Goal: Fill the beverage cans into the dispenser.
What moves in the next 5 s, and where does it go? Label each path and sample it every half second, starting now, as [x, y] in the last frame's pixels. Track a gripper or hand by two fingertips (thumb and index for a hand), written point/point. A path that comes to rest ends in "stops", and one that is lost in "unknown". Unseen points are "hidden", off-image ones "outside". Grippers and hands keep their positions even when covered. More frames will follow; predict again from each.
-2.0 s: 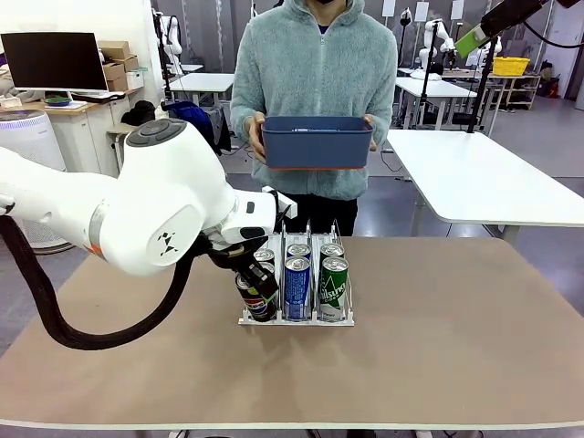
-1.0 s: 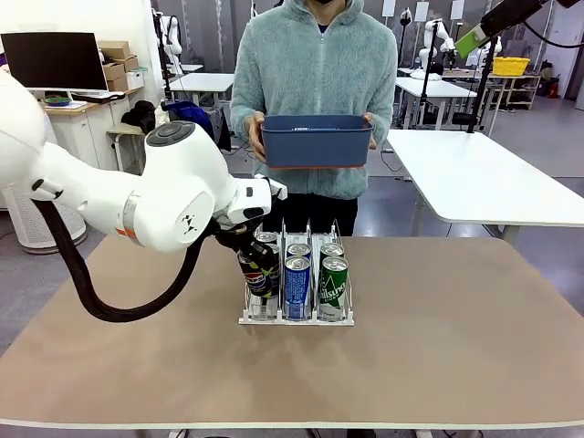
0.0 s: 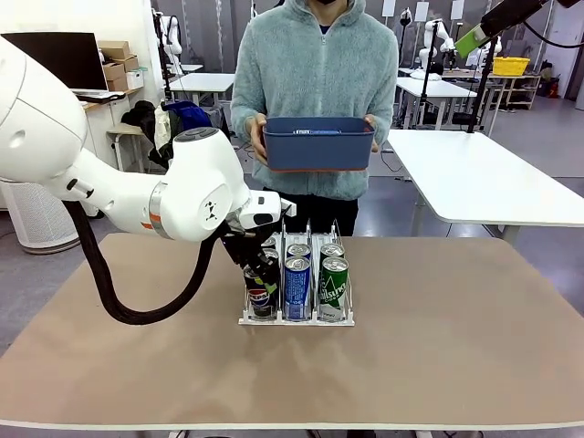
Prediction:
blue Pocari Sweat can: [318, 140] [318, 139] [318, 139] [318, 139] [318, 139] [318, 139] [316, 139] [316, 137] hidden [307, 130] [309, 115]
hand on the left: [263, 123]/[266, 155] [263, 123]/[267, 155] [263, 122]/[267, 155] [263, 122]/[267, 154] [263, 122]/[266, 154] [263, 122]/[266, 154] [261, 122]/[265, 154] [265, 119]/[260, 150] [283, 120]/[287, 131] [293, 122]/[304, 123] [295, 113]/[308, 116]
robot's left gripper: [272, 291]/[257, 280] [274, 292]/[254, 277] [274, 286]/[248, 267] [275, 287]/[249, 268] [276, 286]/[249, 268] [273, 263]/[247, 248] [236, 191]/[211, 178] [201, 119]/[176, 106] [178, 79]/[153, 67] stops

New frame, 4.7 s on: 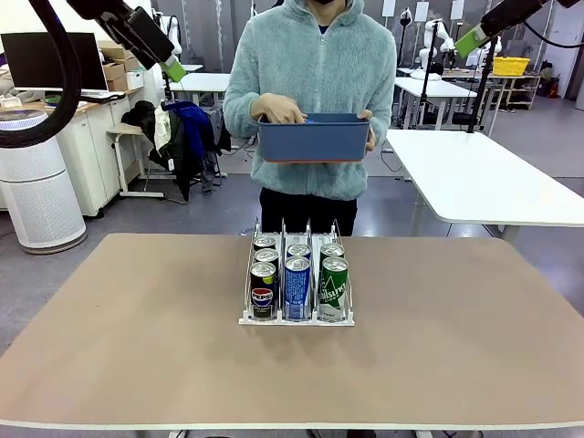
blue Pocari Sweat can: [307, 130] [309, 106] [309, 89] [266, 48] [203, 104] [193, 103] [188, 102] [189, 103] [190, 106] stops
hand on the left: [292, 123]/[303, 124] [297, 106]/[310, 110] [297, 89]/[310, 95] [262, 60]/[272, 71] [224, 106]/[193, 121] [217, 109]/[184, 120] [213, 108]/[181, 120] [216, 110]/[182, 122] [216, 111]/[182, 124] stops
hand on the right: [359, 116]/[369, 148] [361, 117]/[371, 148] [361, 115]/[373, 147] [364, 115]/[376, 148] [364, 114]/[376, 147] [354, 119]/[364, 151] [355, 120]/[367, 151] [362, 120]/[374, 153] [364, 122]/[375, 156] stops
robot's left gripper: [179, 78]/[154, 65] [179, 67]/[153, 54] [177, 49]/[151, 34] [177, 48]/[151, 33] [177, 49]/[151, 33] [177, 49]/[151, 33] [177, 49]/[151, 33] [177, 49]/[151, 33] [178, 51]/[152, 35] [175, 64]/[151, 47] [184, 79]/[161, 62]

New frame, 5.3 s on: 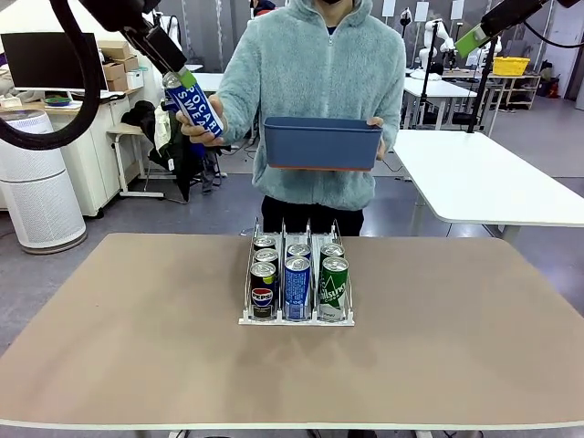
blue plastic bin: [323, 143] [323, 143] [325, 145] [326, 146] [328, 145] [322, 142] [322, 143] [322, 143] [318, 144] [307, 141] [310, 142]
hand on the left: [221, 110]/[186, 122] [219, 109]/[184, 120] [220, 109]/[184, 120] [221, 110]/[185, 121] [224, 112]/[188, 123] [218, 109]/[182, 121] [219, 110]/[184, 122] [221, 111]/[185, 122] [221, 112]/[185, 123] [219, 90]/[164, 120] [235, 107]/[211, 139]
hand on the right: [368, 122]/[380, 157] [368, 122]/[380, 157] [370, 124]/[381, 159] [371, 125]/[382, 160] [373, 124]/[384, 160] [369, 121]/[380, 157] [368, 122]/[379, 157] [368, 122]/[379, 158] [364, 122]/[375, 157] [352, 120]/[362, 154] [356, 119]/[366, 153]
robot's left gripper: [190, 85]/[168, 69] [197, 97]/[175, 82] [202, 104]/[180, 89] [202, 105]/[188, 95] [197, 101]/[189, 95] [192, 99]/[184, 92] [198, 100]/[184, 90] stops

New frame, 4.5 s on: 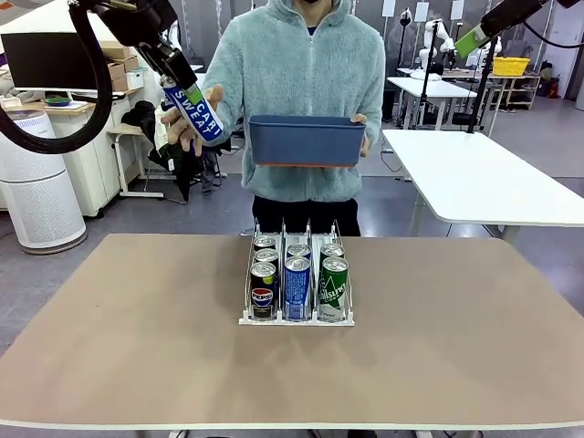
blue Pocari Sweat can: [193, 108] [193, 109] [194, 109] [233, 148] [264, 180] [285, 203] [306, 227] [312, 245] [309, 258] [305, 272] [302, 282]
blue plastic bin: [307, 141] [310, 142] [313, 143] [312, 144] [313, 144] [315, 144] stops
hand on the left: [219, 90]/[164, 120] [235, 107]/[211, 139] [252, 124]/[258, 158] [252, 125]/[258, 158] [253, 125]/[259, 159] [255, 125]/[261, 158] [258, 125]/[263, 158] stops
hand on the right: [352, 120]/[362, 154] [356, 119]/[366, 153] [360, 118]/[370, 152] [360, 119]/[369, 153] [360, 120]/[369, 153] [362, 120]/[371, 153] [363, 120]/[373, 153] stops
robot's left gripper: [197, 101]/[184, 91] [197, 101]/[184, 91] [202, 105]/[187, 95] [245, 146]/[226, 135] [268, 166]/[248, 156] [272, 173]/[252, 163] [319, 216]/[296, 203] [327, 245]/[304, 231] [329, 240]/[306, 227] [320, 262]/[299, 248] [316, 284]/[294, 270]

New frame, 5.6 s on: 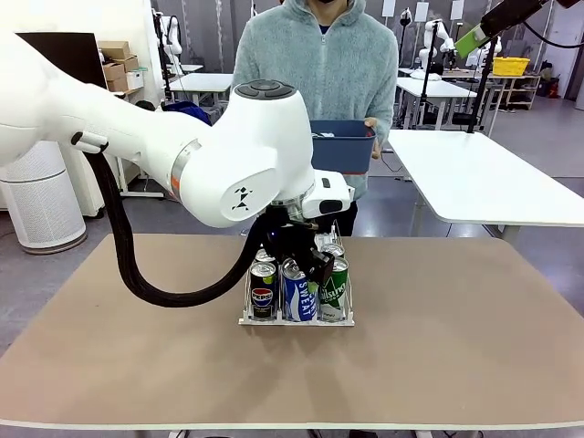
blue Pocari Sweat can: [299, 290] [298, 286] [296, 282] [293, 278] [291, 278] [293, 286] [294, 289] stops
blue Pocari Sweat can: [297, 287] [296, 280] [295, 277] stops
blue Pocari Sweat can: [298, 273] [298, 266] [298, 264] stops
robot's left gripper: [313, 289]/[291, 275] [314, 280]/[292, 269] [311, 275]/[290, 265] [301, 270]/[280, 261] [303, 274]/[282, 266] [305, 283]/[285, 275] [307, 284]/[283, 273] [314, 276]/[281, 263] [314, 278]/[281, 264] [314, 278]/[281, 264] [309, 266]/[275, 252]

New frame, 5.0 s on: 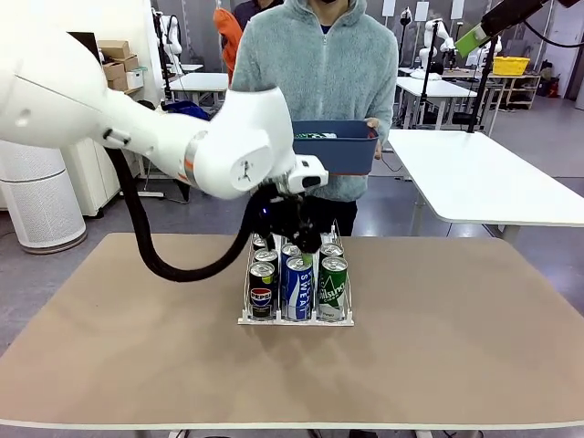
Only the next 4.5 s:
green Chilsung can: [313, 142] [312, 142] [312, 141] [314, 141] [315, 141] [314, 139] [317, 118] [327, 88] stops
hand on the left: [267, 128]/[268, 161] [273, 128]/[269, 161] [276, 130]/[269, 160] stops
hand on the right: [368, 123]/[377, 156] [367, 123]/[377, 156] [359, 123]/[368, 152] [322, 129]/[327, 136] [318, 129]/[327, 141] [318, 127]/[326, 141] [325, 105]/[321, 127] [339, 90]/[321, 98] [339, 92]/[320, 99] [337, 94]/[320, 103]
robot's left gripper: [309, 266]/[275, 252] [275, 202]/[244, 187] [231, 117]/[202, 102] [218, 94]/[189, 81] [221, 97]/[191, 83] [217, 66]/[186, 57] [208, 42]/[177, 35] [201, 28]/[169, 22] [203, 30]/[171, 24] [201, 7]/[169, 0]

